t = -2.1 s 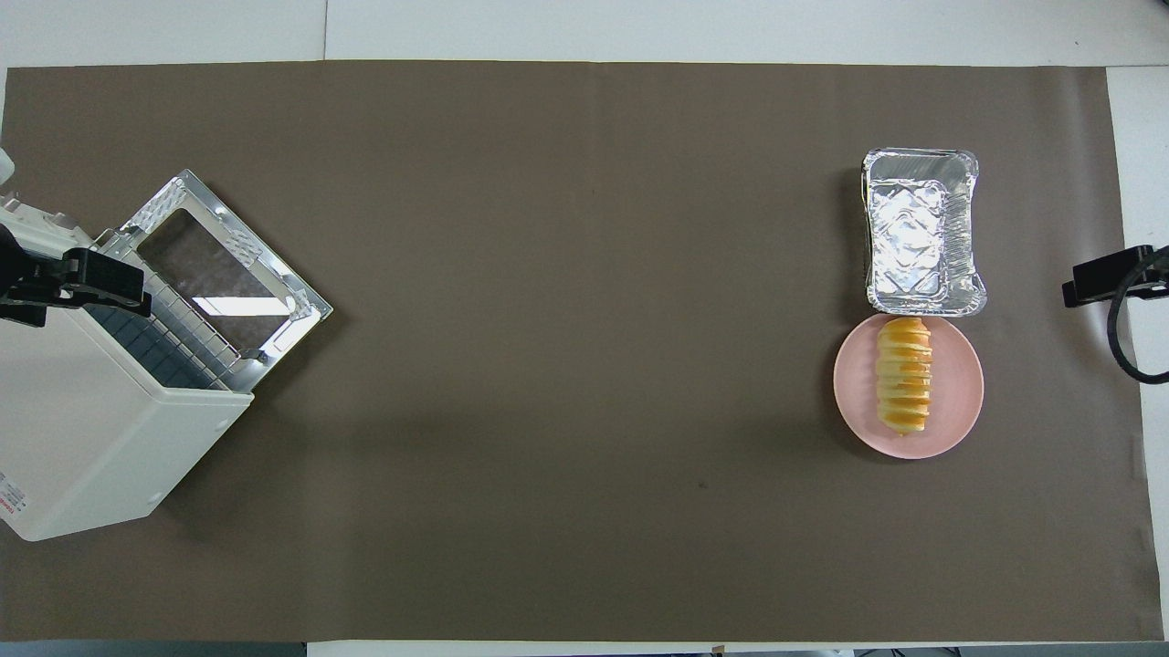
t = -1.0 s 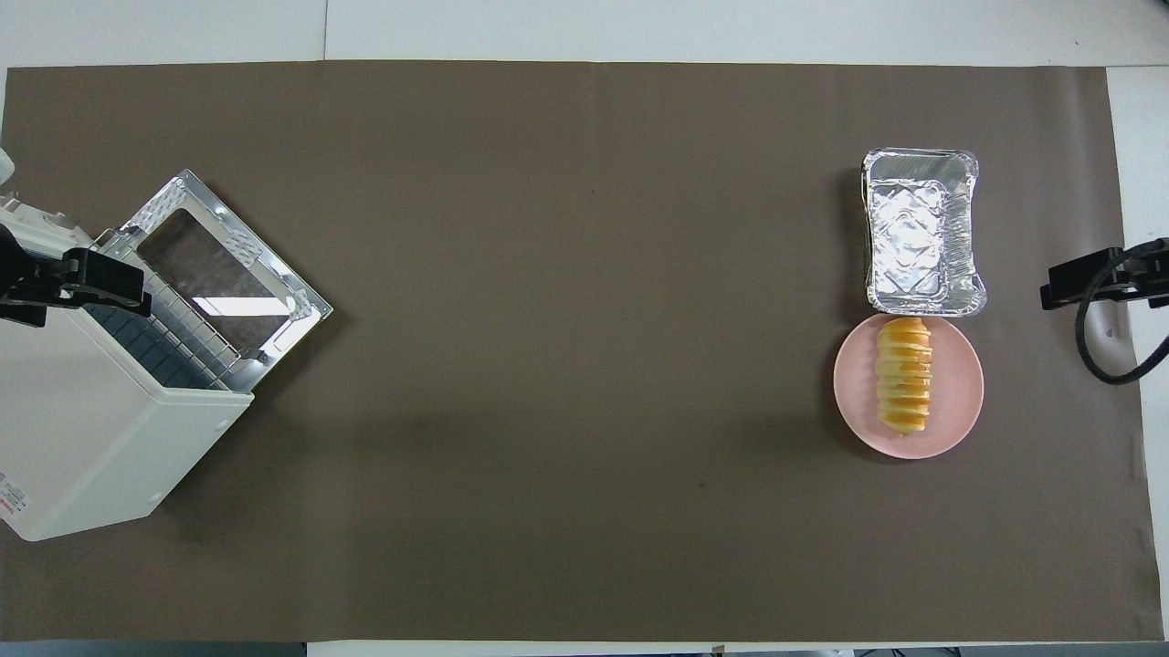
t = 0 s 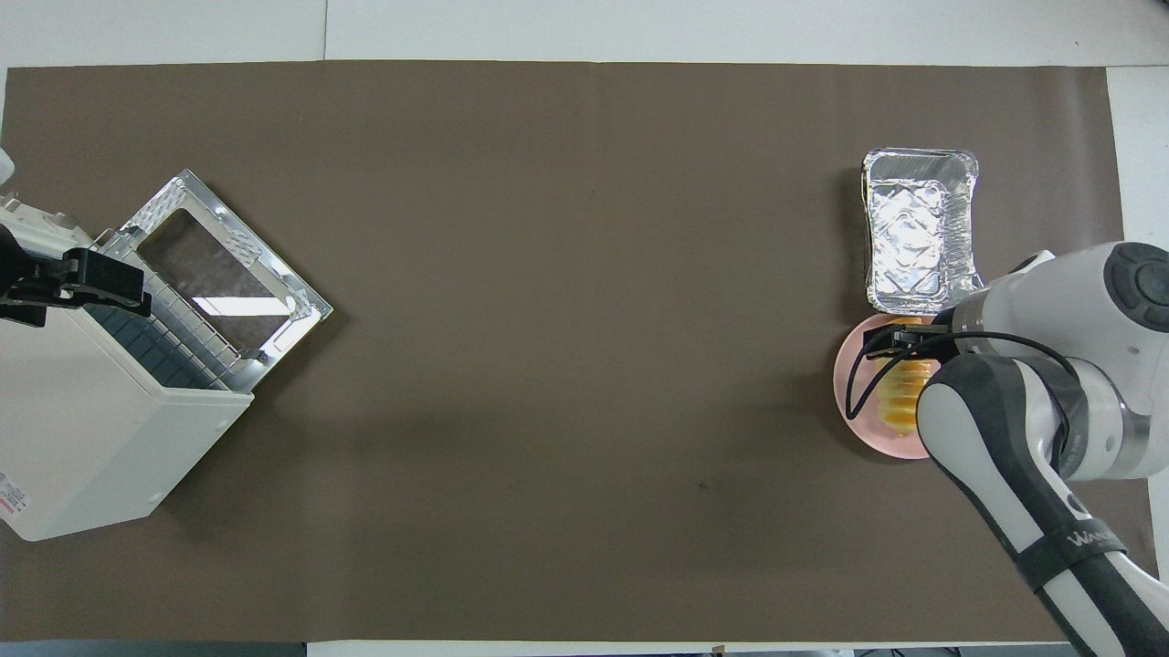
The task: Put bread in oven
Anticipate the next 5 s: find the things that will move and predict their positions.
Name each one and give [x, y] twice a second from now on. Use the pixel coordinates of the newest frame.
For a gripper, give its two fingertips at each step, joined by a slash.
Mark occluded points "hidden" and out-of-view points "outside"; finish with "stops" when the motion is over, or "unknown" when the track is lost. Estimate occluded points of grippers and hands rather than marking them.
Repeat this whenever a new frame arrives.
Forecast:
ridged yellow bread loaf: [904, 374] [904, 374] [904, 374] [920, 363] [955, 338] [970, 289] [974, 230] [947, 226] [925, 232] [911, 241] [911, 243]
robot's right gripper: [945, 363]/[876, 354] [960, 380]/[893, 367] [947, 386]/[886, 373] [930, 390]/[911, 387] [970, 347]/[959, 345] [1006, 273]/[991, 271] [992, 228]/[973, 226] [962, 233]/[943, 231] [949, 237]/[922, 234] [975, 241]/[911, 233] [1023, 226]/[955, 219]

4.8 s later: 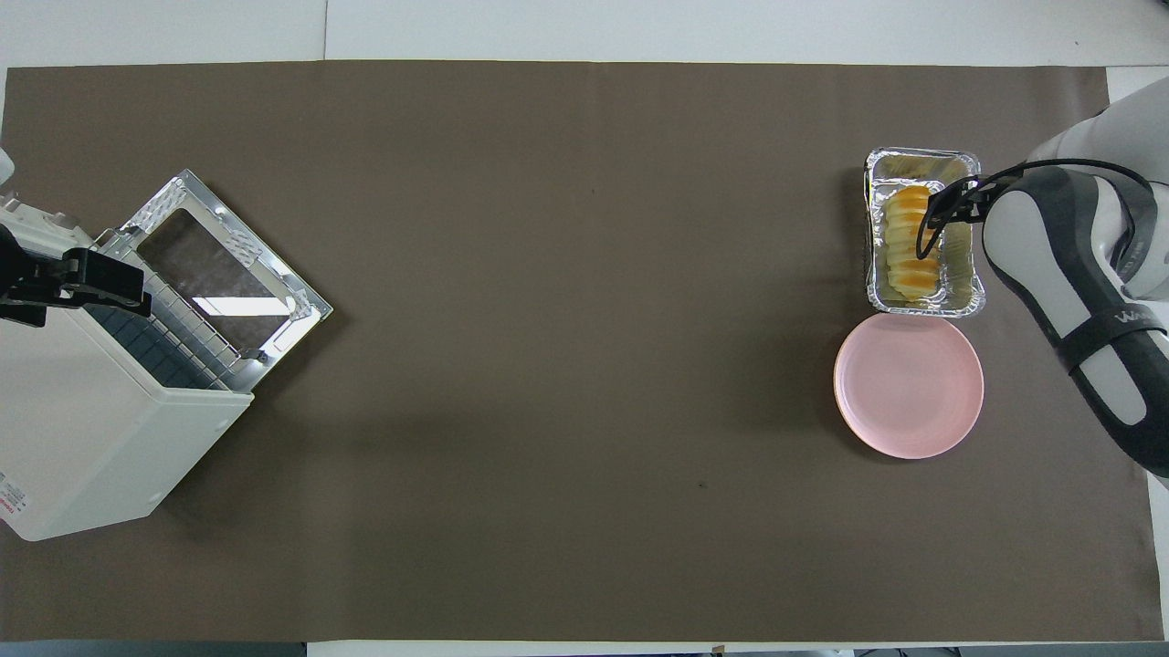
ridged yellow bread loaf: [911, 243] [911, 243] [911, 241] [912, 235] [862, 199] [702, 211] [588, 222] [556, 236] stops
aluminium foil tray: [922, 232] [922, 232] [926, 234] [923, 224] [873, 188] [704, 200] [587, 211] [554, 225] stops
robot's left gripper: [138, 304]/[38, 314] [138, 304]/[38, 314] [138, 304]/[38, 314] [138, 304]/[38, 314] [138, 304]/[38, 314] [138, 304]/[38, 314] [138, 304]/[38, 314] [138, 304]/[38, 314] [140, 304]/[40, 314] [183, 278]/[85, 283] [410, 223]/[331, 231]
robot's right gripper: [1007, 225]/[939, 218] [1021, 237]/[957, 231] [977, 253]/[958, 251] [966, 244]/[965, 244] [882, 196]/[881, 196] [710, 230]/[709, 230] [630, 233]/[629, 232] [605, 251]/[591, 248] [693, 228]/[628, 213] [918, 194]/[835, 184] [1152, 256]/[1052, 250]

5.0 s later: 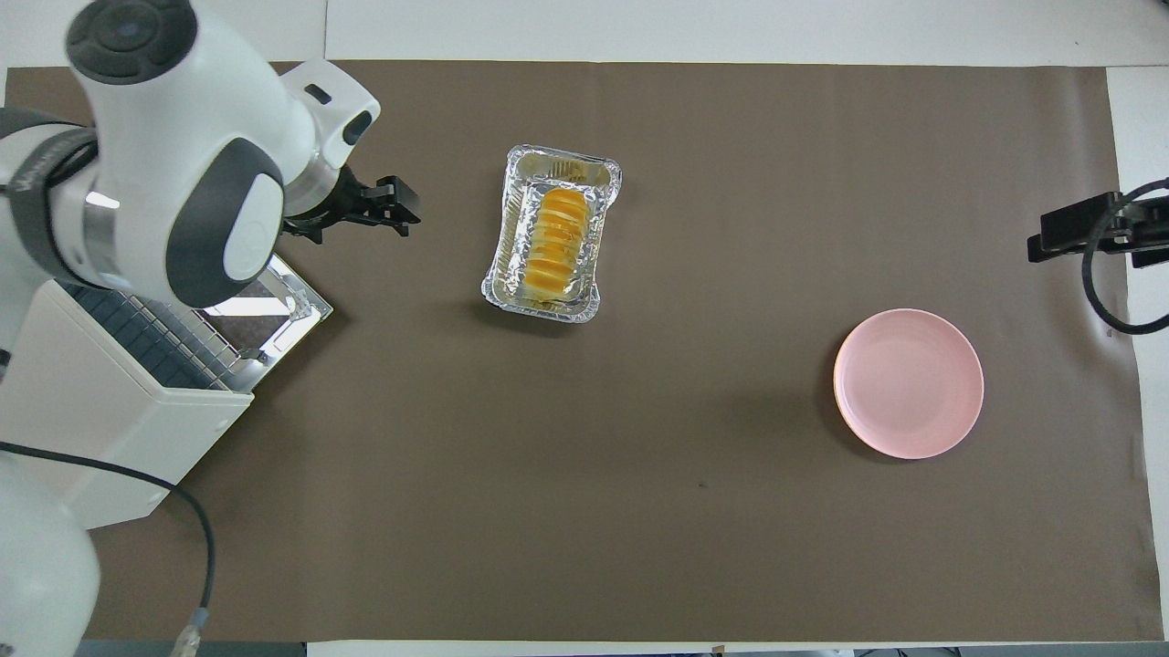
ridged yellow bread loaf: [555, 245] [555, 245] [555, 245] [555, 245] [555, 245] hidden [539, 253] [418, 248] [330, 246] [264, 241] [206, 260]
aluminium foil tray: [552, 234] [552, 234] [552, 234] [552, 234] [552, 234] [552, 236] [530, 246] [406, 246] [314, 246] [244, 242] [184, 259]
robot's left gripper: [397, 224]/[318, 233] [536, 202]/[466, 214] [614, 197]/[552, 216] [632, 212]/[569, 230] [633, 227]/[571, 246] [624, 243]/[594, 255] [556, 244]/[556, 245] [449, 215]/[448, 216] [354, 207]/[353, 207] [300, 201]/[299, 202] [243, 218]/[242, 219]
robot's right gripper: [1143, 253]/[1044, 248] [1157, 287]/[1058, 280] [1161, 279]/[1061, 278] [1144, 298]/[1044, 300] [1139, 302]/[1039, 305] [1136, 296]/[1036, 294] [1136, 293]/[1036, 287] [1124, 294]/[1027, 286] [1128, 295]/[1030, 286] stops

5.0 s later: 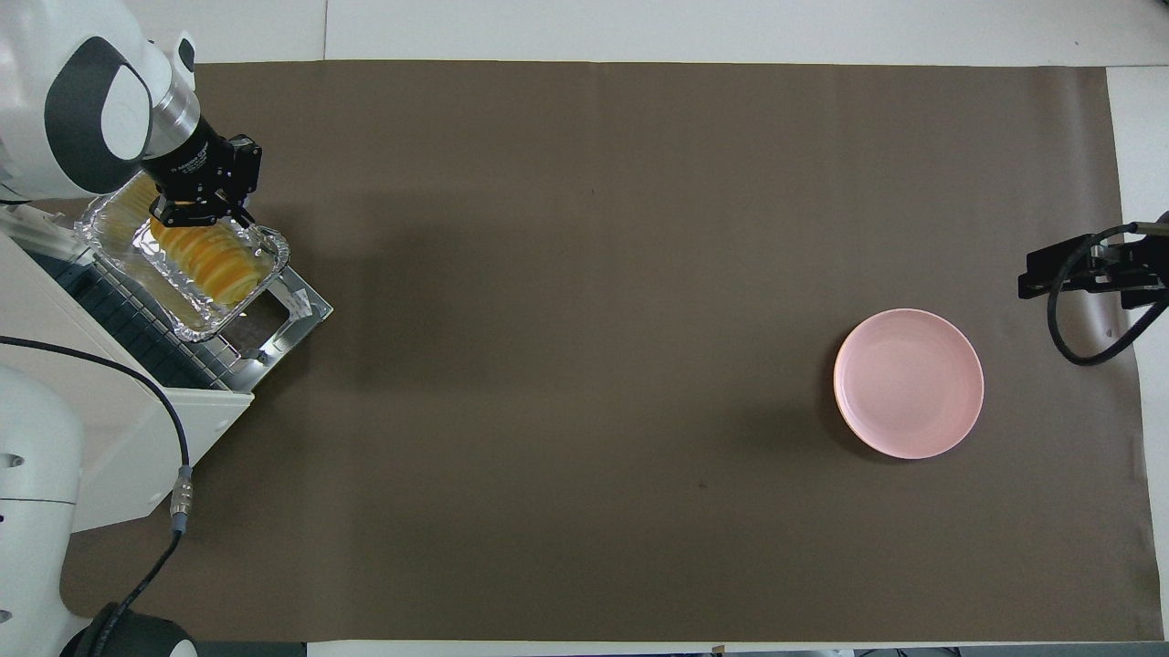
ridged yellow bread loaf: [206, 259] [195, 279] [186, 286] [161, 298] [151, 309] [146, 316] [138, 318] stops
aluminium foil tray: [184, 257] [173, 277] [164, 285] [142, 293] [132, 299] [128, 303] [121, 304] stops
robot's left gripper: [245, 217]/[244, 218] [236, 239]/[234, 240] [218, 247]/[217, 248] [193, 257]/[192, 258] [188, 271]/[186, 272] [183, 281]/[182, 282] [166, 282]/[165, 283] [168, 287]/[167, 288] [187, 268]/[140, 300] [193, 249]/[127, 293] [177, 228]/[107, 274]

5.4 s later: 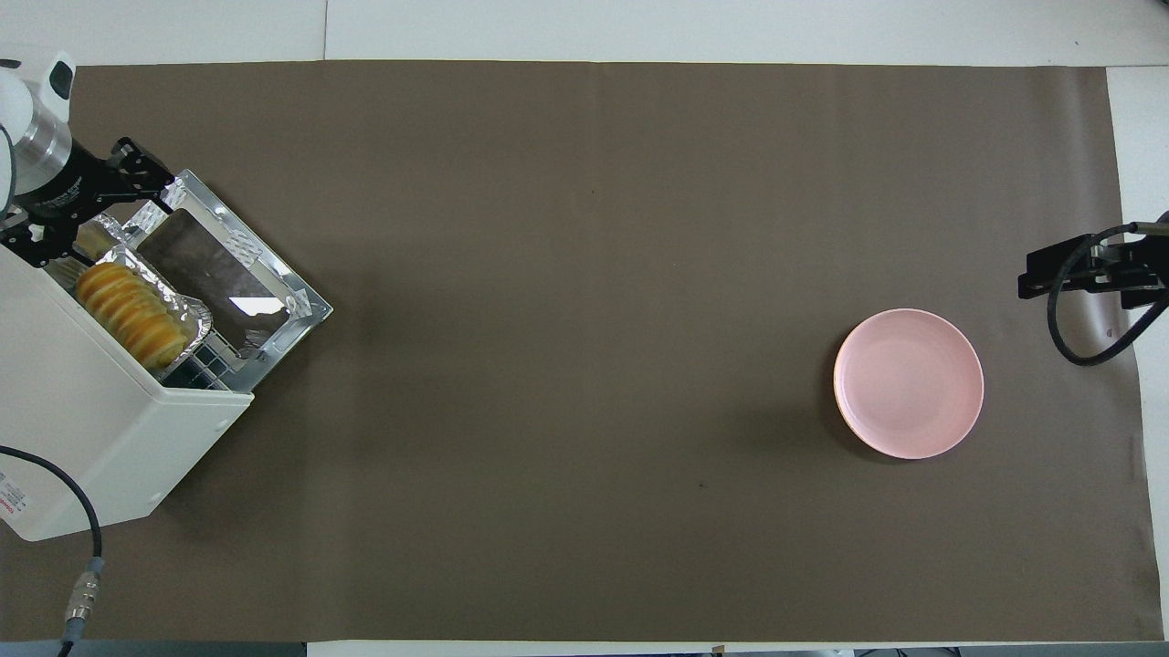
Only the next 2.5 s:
robot's left gripper: [148, 194]/[70, 241] [113, 252]/[10, 282] [117, 288]/[13, 307] [104, 336]/outside [118, 328]/[15, 337] [131, 321]/[29, 328]

